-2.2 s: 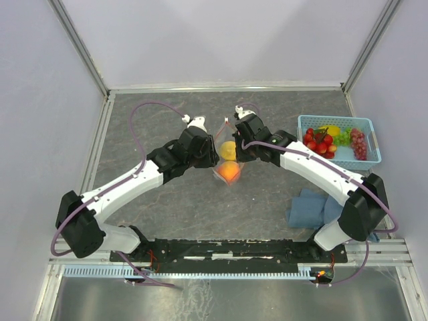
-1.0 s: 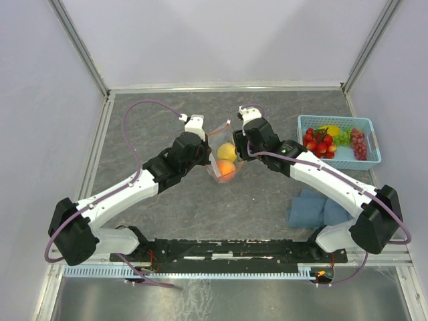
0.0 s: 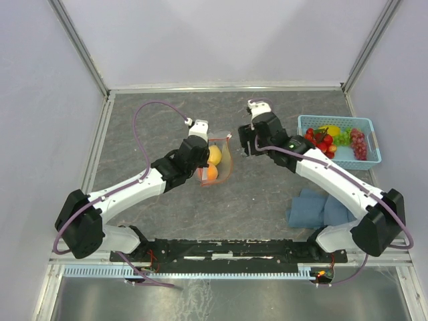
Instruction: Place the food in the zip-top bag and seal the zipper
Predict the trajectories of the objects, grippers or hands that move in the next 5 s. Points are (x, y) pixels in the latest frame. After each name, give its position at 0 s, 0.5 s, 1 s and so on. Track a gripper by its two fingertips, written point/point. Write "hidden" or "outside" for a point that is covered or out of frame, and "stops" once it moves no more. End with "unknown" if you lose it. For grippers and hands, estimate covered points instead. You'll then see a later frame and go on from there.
green grapes: (342, 138) hidden (342, 138) (342, 138) (342, 141) (343, 142) (343, 142) (343, 143) stops
robot's right gripper: (243, 146)/(261, 141) (297, 129)/(317, 132) (328, 116)/(344, 126) (328, 119)/(344, 130) (320, 126)/(336, 136) (319, 129)/(334, 137) (330, 129)/(337, 133) (329, 129)/(339, 135) (330, 130)/(343, 138) (324, 134)/(338, 143) (326, 134)/(337, 140)

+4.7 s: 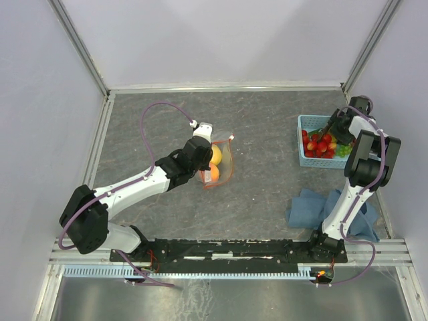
yellow starfruit: (334, 137) (335, 135) (337, 133) (328, 132) (291, 137) (257, 155) (234, 166) (226, 163) (224, 165) stops
robot's left gripper: (206, 157)/(206, 157) (207, 157)/(207, 157) (207, 157)/(207, 157) (208, 158)/(208, 158) (211, 153)/(211, 153) (212, 155)/(212, 155) (213, 156)/(213, 156) (215, 157)/(215, 157) (216, 159)/(216, 159) stops
robot's right gripper: (325, 134)/(338, 142) (328, 133)/(338, 140) (339, 126)/(351, 133) (323, 124)/(335, 130) (286, 133)/(298, 136) (245, 159)/(255, 159) (224, 173)/(234, 171) (219, 164)/(229, 162) (215, 156)/(230, 153) (225, 160)/(240, 157) (236, 173)/(248, 173)

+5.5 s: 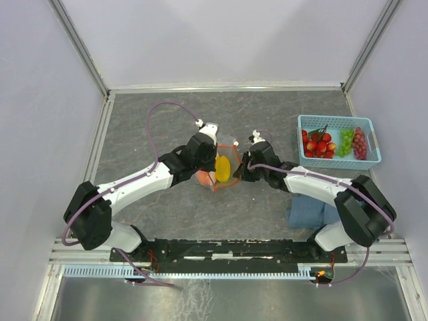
clear zip-top bag: (219, 162) (223, 159) (228, 155) (227, 155) (227, 156) (224, 153) (222, 152) (221, 153) (219, 152) (216, 152) (211, 153)
orange peach: (205, 177) (218, 175) (231, 173) (230, 175) (234, 172) (232, 169) (230, 169) (228, 170) (225, 170) (219, 170) (214, 173)
round yellow fruit: (215, 162) (225, 161) (235, 161) (229, 166) (227, 163) (225, 160) (223, 160) (222, 160) (218, 160) (214, 159) (210, 161)
yellow starfruit: (223, 169) (224, 163) (226, 158) (221, 158) (221, 155) (219, 149) (216, 147) (214, 148) (212, 147) (210, 146) (208, 148)
robot's left gripper: (215, 161)/(215, 161) (216, 154)/(216, 154) (216, 163)/(216, 163) (218, 160)/(218, 160) (210, 164)/(215, 165) (201, 153)/(208, 153) (205, 152)/(205, 152) (205, 152)/(205, 152) (198, 149)/(198, 149) stops
robot's right gripper: (234, 175)/(234, 175) (238, 152)/(238, 152) (240, 151)/(240, 151) (240, 150)/(240, 150) (235, 150)/(235, 150) (234, 144)/(234, 144) (233, 135)/(234, 134) (227, 146)/(233, 143) (235, 134)/(235, 134) (233, 143)/(236, 142) (264, 127)/(274, 126)

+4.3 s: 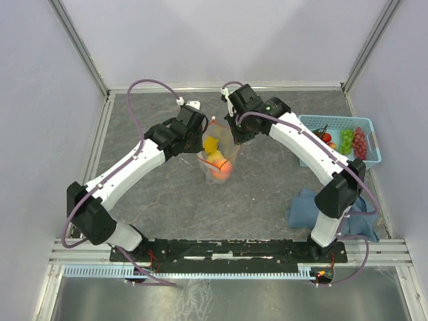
clear zip-top bag: (218, 151) (213, 153) (207, 153) (203, 154) (203, 154) (203, 154) (203, 154) (205, 154) (209, 157) (212, 158) (214, 159)
orange peach: (221, 169) (216, 173) (211, 174) (207, 174) (207, 174) (207, 174) (207, 174) (208, 174) (212, 178) (215, 180) (216, 180)
round yellow fruit: (215, 159) (211, 161) (207, 161) (204, 160) (204, 160) (204, 160) (204, 160) (205, 161) (209, 165) (211, 167) hidden
yellow starfruit: (211, 145) (209, 147) (206, 147) (203, 147) (202, 147) (202, 147) (203, 147) (203, 148) (208, 152) (209, 154) hidden
red fruit bunch with leaf: (319, 143) (319, 143) (319, 143) (319, 143) (319, 143) (321, 142) (321, 133) (286, 125) (248, 127) (218, 136) (213, 155)
robot's left gripper: (198, 146)/(198, 146) (197, 148)/(197, 148) (196, 145)/(196, 145) (193, 148)/(193, 148) (192, 148)/(192, 148) (193, 149)/(193, 149) (195, 150)/(195, 150) (197, 150)/(197, 150) (204, 153)/(204, 153) (207, 155)/(207, 155) (208, 155)/(208, 155)
robot's right gripper: (236, 142)/(236, 142) (240, 139)/(247, 136) (288, 128)/(301, 128) (317, 124)/(332, 128) (317, 131)/(330, 135) (323, 133)/(323, 133) (331, 118)/(331, 118) (293, 110)/(293, 110) (257, 115)/(257, 115) (228, 123)/(228, 123) (223, 145)/(223, 145)

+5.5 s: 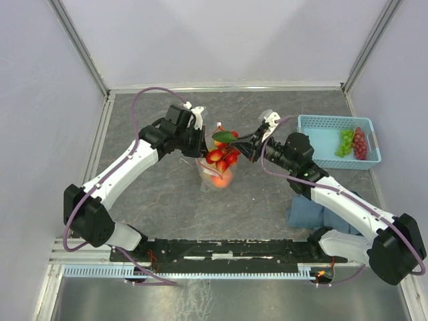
clear zip-top bag: (217, 159) (216, 159) (211, 159) (206, 162) (206, 165) (209, 163) (213, 164) (216, 166) (234, 164) (242, 167) (240, 169)
orange peach: (221, 178) (222, 176) (213, 177) (205, 179) (206, 180) (206, 182) (209, 184) (214, 184) (232, 182) (234, 181) (229, 181)
red fruit bunch with leaf: (223, 151) (222, 148) (216, 154) (211, 158) (211, 159) (215, 162) (219, 162) (222, 161) (240, 155) (250, 158) (247, 162)
robot's left gripper: (209, 155)/(209, 155) (210, 156)/(210, 156) (200, 150)/(200, 150) (203, 153)/(203, 153) (190, 149)/(200, 149) (191, 171)/(203, 169) (204, 181)/(217, 178) (211, 179)/(211, 179) (231, 174)/(231, 174) (226, 169)/(226, 169) (220, 163)/(220, 163)
robot's right gripper: (232, 140)/(232, 140) (228, 137)/(229, 136) (226, 147)/(226, 147) (218, 146)/(218, 146) (217, 145)/(218, 145) (215, 151)/(215, 151) (213, 153)/(213, 153) (218, 150)/(218, 150) (239, 138)/(239, 138) (250, 153)/(250, 153) (241, 168)/(244, 163)

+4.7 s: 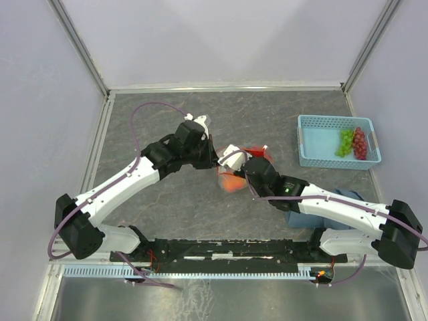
clear zip-top bag: (243, 169) (238, 169) (234, 169) (229, 168) (225, 167) (226, 162) (226, 160) (222, 162) (218, 163) stops
orange peach: (232, 181) (228, 181) (224, 181) (218, 178) (212, 176) (213, 174) (211, 173) (207, 174) (202, 174) stops
red fruit bunch with leaf: (251, 160) (245, 163) (238, 166) (234, 167) (231, 167) (231, 162) (229, 158) (226, 161) (223, 164) stops
robot's left gripper: (221, 164)/(221, 164) (220, 164)/(220, 164) (216, 162)/(216, 162) (216, 160)/(216, 160) (215, 158)/(215, 158) (213, 157)/(213, 157) (206, 153)/(206, 153) (201, 154)/(201, 154) (199, 153)/(199, 153) (197, 153)/(197, 153) (196, 153)/(196, 153)
robot's right gripper: (248, 157)/(249, 157) (236, 169)/(239, 165) (235, 163)/(239, 158) (230, 160)/(243, 145) (242, 159)/(258, 143) (255, 148)/(255, 148) (251, 138)/(251, 138) (245, 142)/(255, 134) (291, 131)/(309, 128) (333, 132)/(352, 138) (336, 134)/(354, 140)

